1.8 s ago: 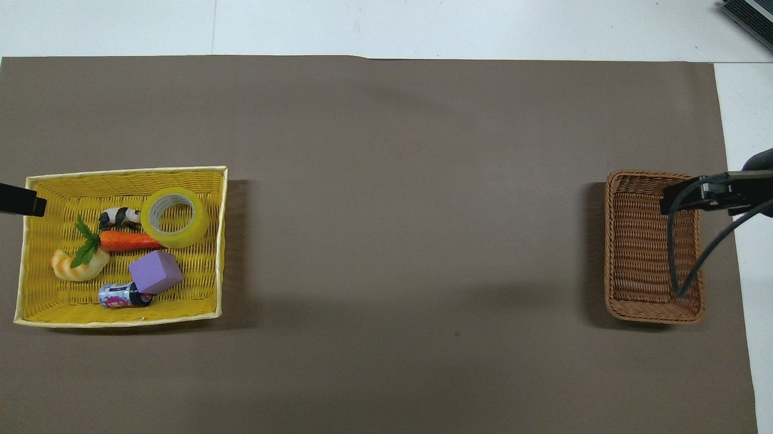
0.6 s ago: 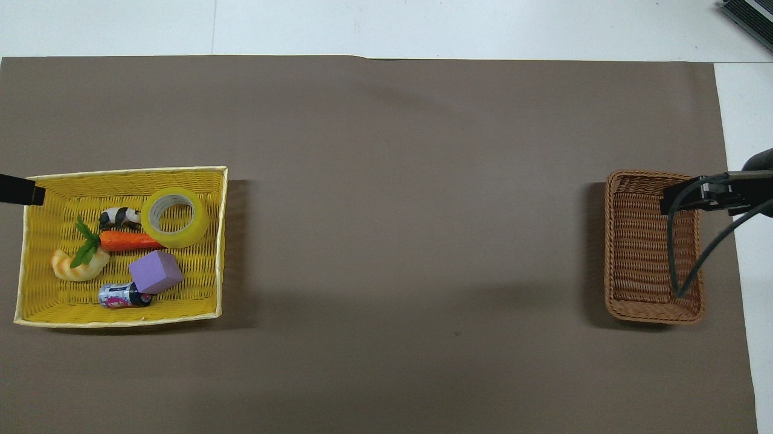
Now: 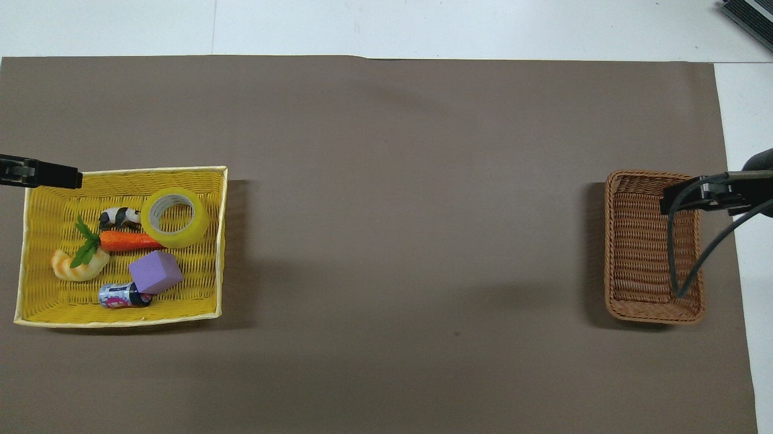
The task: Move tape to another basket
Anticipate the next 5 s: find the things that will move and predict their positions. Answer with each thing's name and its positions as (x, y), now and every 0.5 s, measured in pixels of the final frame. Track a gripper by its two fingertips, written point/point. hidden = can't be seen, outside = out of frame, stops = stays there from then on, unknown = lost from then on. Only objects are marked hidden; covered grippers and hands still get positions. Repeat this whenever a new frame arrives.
yellow tape roll: (175, 217) (175, 217) (175, 217) (175, 217) (170, 207) (180, 192) (221, 189) (290, 201) (341, 216) (358, 227) (366, 235)
robot's left gripper: (74, 179)/(8, 172) (114, 175)/(57, 169) (150, 191)/(102, 186) (165, 218)/(137, 215) (154, 209)/(143, 207) (137, 183)/(124, 181) (201, 186)/(189, 185) (275, 201)/(265, 201) (328, 219)/(317, 220) (341, 229)/(330, 230) (348, 236)/(337, 237)
robot's right gripper: (731, 206)/(666, 206) (731, 206)/(666, 206) (731, 206)/(666, 206) (731, 206)/(666, 206) (727, 211)/(662, 211) (718, 218)/(654, 219) (721, 217)/(656, 218) (659, 229)/(608, 234) (551, 238)/(513, 237) (475, 249)/(445, 244) (434, 248)/(404, 234)

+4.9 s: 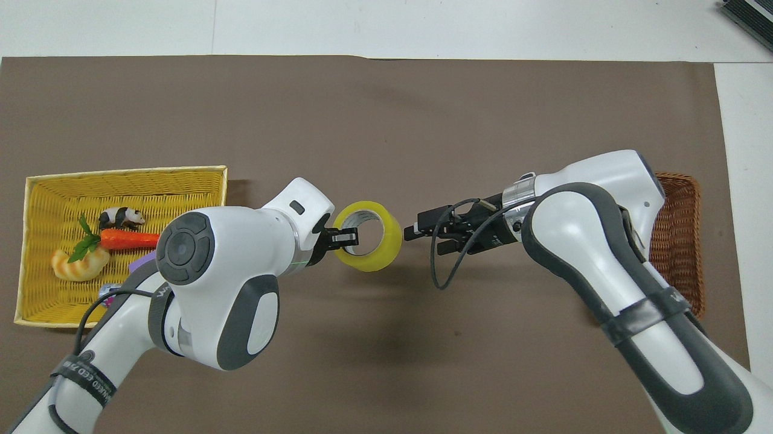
yellow tape roll: (366, 235) (365, 236) (365, 238) (368, 240) (370, 236) (374, 232) (391, 230) (438, 225) (509, 213) (604, 208) (664, 235)
robot's left gripper: (348, 236)/(337, 237) (345, 237)/(334, 238) (346, 238)/(336, 239) (349, 239)/(339, 240) (351, 238)/(340, 239) (358, 222)/(325, 226) (307, 197)/(261, 202) (193, 167)/(140, 161) (83, 149)/(13, 136) (56, 169)/outside (56, 176)/outside
robot's right gripper: (437, 249)/(407, 236) (420, 242)/(391, 224) (406, 236)/(378, 213) (390, 240)/(360, 219) (383, 238)/(364, 226) (376, 234)/(376, 234) (390, 236)/(390, 236) (436, 234)/(436, 234) (504, 215)/(504, 215) (611, 205)/(611, 205) (679, 234)/(679, 234)

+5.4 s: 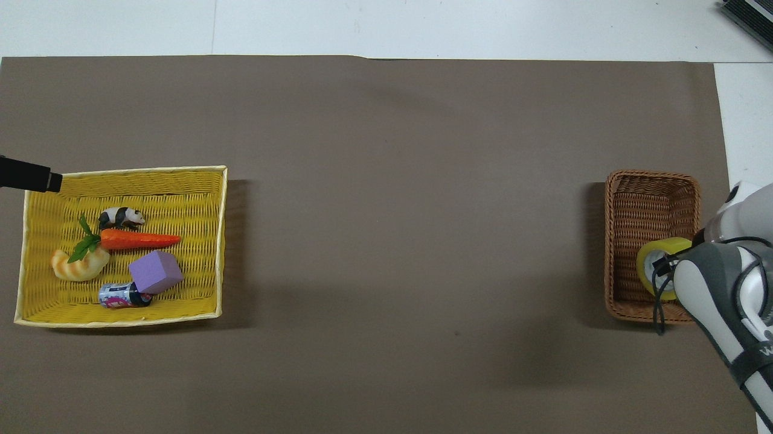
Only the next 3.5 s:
robot's right gripper: (691, 261)/(676, 265) (711, 259)/(664, 272) (711, 231)/(662, 246) (686, 198)/(632, 209) (710, 195)/(650, 201) (738, 205)/(672, 207) (740, 205)/(674, 205) (743, 196)/(677, 196)

